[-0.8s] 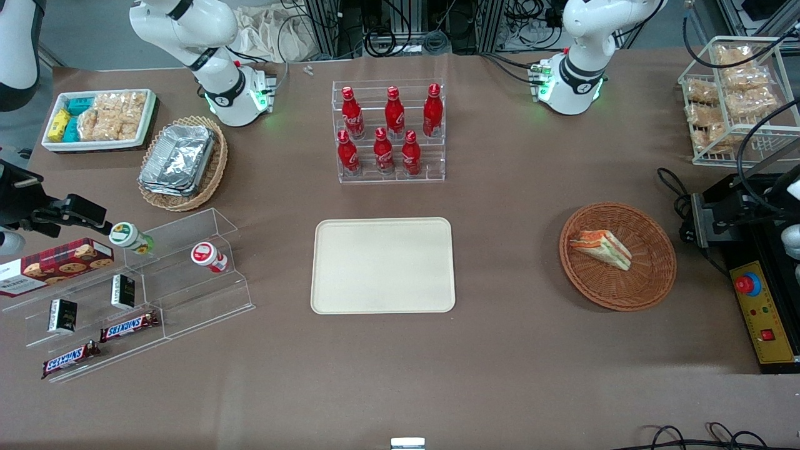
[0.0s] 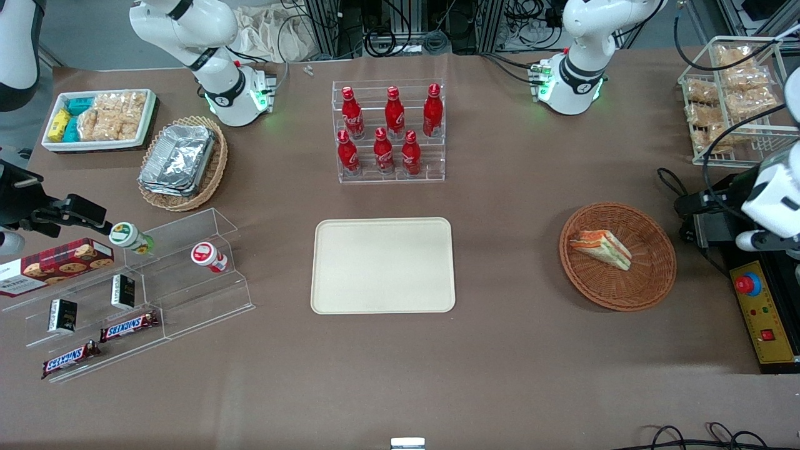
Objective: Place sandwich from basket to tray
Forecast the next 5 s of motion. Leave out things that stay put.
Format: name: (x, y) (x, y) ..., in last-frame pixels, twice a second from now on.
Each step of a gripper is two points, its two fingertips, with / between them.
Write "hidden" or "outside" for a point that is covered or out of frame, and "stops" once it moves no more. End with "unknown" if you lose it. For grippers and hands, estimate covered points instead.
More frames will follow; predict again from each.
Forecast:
wrapped triangular sandwich: (601, 248) (601, 248) (601, 248) (601, 248) (601, 248) (605, 246) (625, 235) (623, 223) (565, 226) (489, 237) (451, 253)
gripper: (680, 215)/(727, 212) (644, 228)/(678, 206) (618, 239)/(641, 214) (606, 252)/(622, 224) (602, 258)/(615, 231) (606, 251)/(610, 242) (634, 237)/(636, 233) (632, 217)/(635, 213) (563, 209)/(568, 207) (476, 219)/(481, 219) (446, 245)/(450, 245)

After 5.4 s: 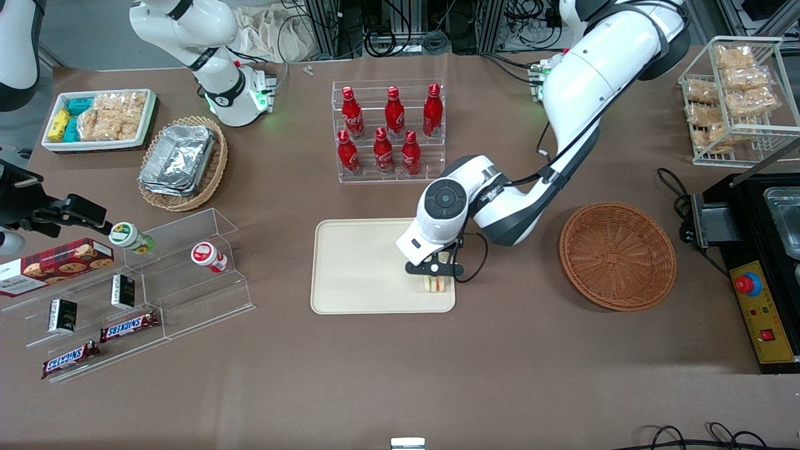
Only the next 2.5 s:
gripper: (430, 251)/(433, 251) (425, 253)/(443, 254) (483, 239)/(524, 237) (544, 230)/(589, 222) (619, 215)/(670, 212) (645, 229)/(697, 230)

